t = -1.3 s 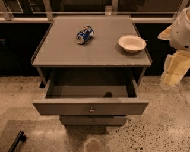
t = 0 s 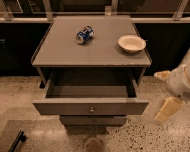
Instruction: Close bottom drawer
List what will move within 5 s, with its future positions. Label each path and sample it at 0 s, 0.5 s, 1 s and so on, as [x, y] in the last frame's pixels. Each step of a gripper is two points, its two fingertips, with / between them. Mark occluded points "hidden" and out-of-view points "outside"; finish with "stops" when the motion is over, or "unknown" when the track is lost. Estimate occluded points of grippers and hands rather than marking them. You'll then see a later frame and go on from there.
gray drawer with metal knob: [91, 93] [91, 93] [91, 93] [91, 93] [91, 93] [91, 93] [91, 93] [91, 89] [91, 84] [91, 79] [91, 77]
white robot gripper with yellow fingers: [154, 75]/[157, 122] [148, 89]/[147, 127] [143, 102]/[141, 121] [140, 108]/[139, 114] [136, 111]/[136, 113] [131, 109]/[131, 111] [126, 107]/[126, 108] [125, 103]/[125, 105] [121, 96]/[121, 98] [116, 89]/[116, 91] [115, 88]/[115, 89]

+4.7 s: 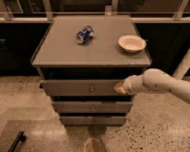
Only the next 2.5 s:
white robot gripper with yellow fingers: [114, 87]/[114, 89] [115, 88]/[116, 90] [127, 97]/[127, 99] [134, 102]/[134, 104] [136, 104]/[136, 106] [141, 99]/[134, 112]

